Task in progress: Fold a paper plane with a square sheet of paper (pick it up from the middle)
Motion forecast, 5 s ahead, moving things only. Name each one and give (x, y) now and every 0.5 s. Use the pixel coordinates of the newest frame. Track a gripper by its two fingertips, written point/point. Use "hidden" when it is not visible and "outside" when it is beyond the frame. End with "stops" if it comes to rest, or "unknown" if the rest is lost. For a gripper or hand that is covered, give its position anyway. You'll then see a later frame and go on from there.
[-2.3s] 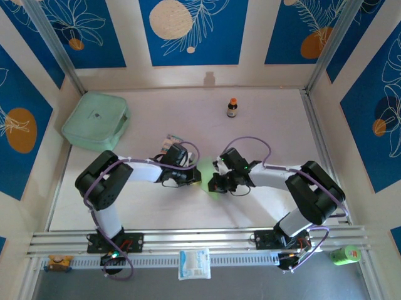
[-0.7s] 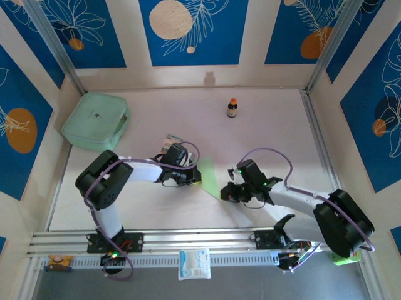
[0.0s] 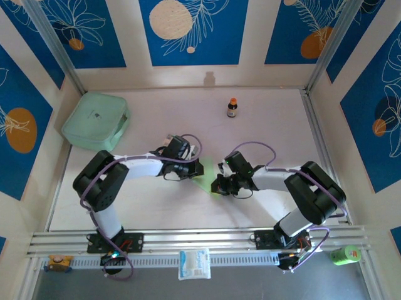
robot's left gripper: (203, 174)/(203, 173) (205, 185)/(205, 184) (197, 180)/(197, 180) (189, 177)/(189, 177) (186, 168)/(187, 168) (180, 166)/(184, 165) (181, 169)/(186, 168) (190, 171)/(195, 168) (191, 169)/(198, 165) (194, 169)/(198, 167) (193, 168)/(193, 168)
robot's right gripper: (212, 191)/(212, 191) (212, 191)/(212, 191) (212, 191)/(212, 191) (212, 191)/(213, 191) (220, 185)/(225, 186) (214, 178)/(220, 180) (216, 179)/(216, 179) (216, 178)/(217, 178) (217, 178)/(217, 178) (217, 178)/(218, 178) (220, 174)/(226, 175)

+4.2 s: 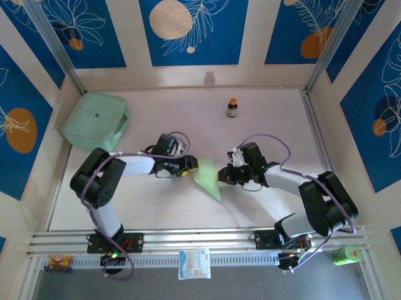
robot's left gripper: (191, 171)/(198, 167) (196, 167)/(197, 167) (193, 167)/(194, 167) (198, 167)/(200, 165) (199, 165)/(200, 165) (199, 166)/(200, 165) (198, 166)/(198, 166) (197, 167)/(197, 167) (197, 167)/(197, 167) (197, 167)/(197, 167) (191, 167)/(198, 163)
robot's right gripper: (217, 178)/(217, 178) (217, 177)/(220, 178) (214, 179)/(220, 178) (209, 189)/(215, 183) (210, 191)/(215, 185) (212, 187)/(214, 185) (212, 187)/(214, 185) (212, 187)/(215, 184) (213, 186)/(216, 183) (213, 185)/(214, 185) (213, 186)/(213, 186)

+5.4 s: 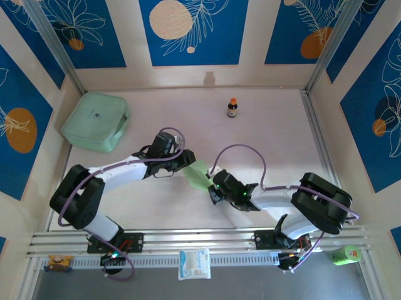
robot's left gripper: (188, 164)/(195, 160) (190, 164)/(191, 164) (194, 166)/(195, 166) (197, 172)/(197, 172) stops
robot's right gripper: (212, 186)/(212, 186) (207, 186)/(207, 186) (203, 185)/(203, 185) (203, 186)/(204, 186) (203, 186)/(204, 186) (203, 186)/(203, 186) (203, 186)/(203, 186) (203, 187)/(204, 187) (204, 190)/(205, 190) (202, 185)/(206, 186) (202, 184)/(203, 184)

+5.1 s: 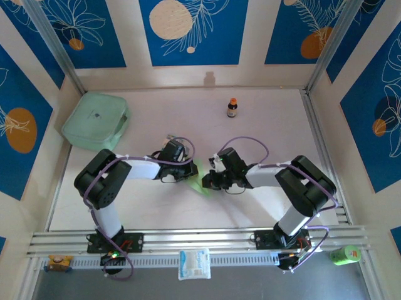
robot's right gripper: (202, 185)/(203, 185) (203, 187)/(205, 188) (205, 189)/(206, 190) (205, 189)/(205, 190) (206, 189)/(209, 190) (207, 191)/(210, 191) (207, 191)/(209, 192) (209, 192)/(210, 192) (210, 194)/(211, 194) (211, 195)/(213, 195) (213, 196)/(215, 196)

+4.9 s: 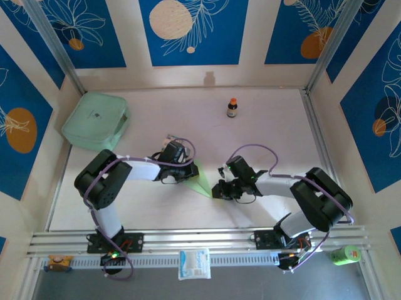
robot's right gripper: (213, 196)/(214, 196) (213, 196)/(215, 196) (215, 198)/(216, 198) (219, 201)/(220, 201) (201, 183)/(201, 183) (202, 189)/(202, 189) (204, 191)/(204, 191) (213, 198)/(213, 198) (213, 192)/(214, 192) (200, 184)/(201, 184) (204, 187)/(204, 187)

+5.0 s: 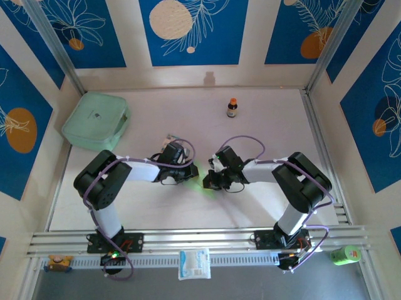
robot's left gripper: (197, 174)/(198, 174) (197, 170)/(198, 170) (200, 180)/(201, 180) (200, 182)/(201, 182) (198, 179)/(199, 179) (193, 172)/(193, 172) (184, 165)/(184, 165) (181, 159)/(181, 159) (194, 167)/(195, 167) (193, 170)/(194, 170) (194, 171)/(194, 170)

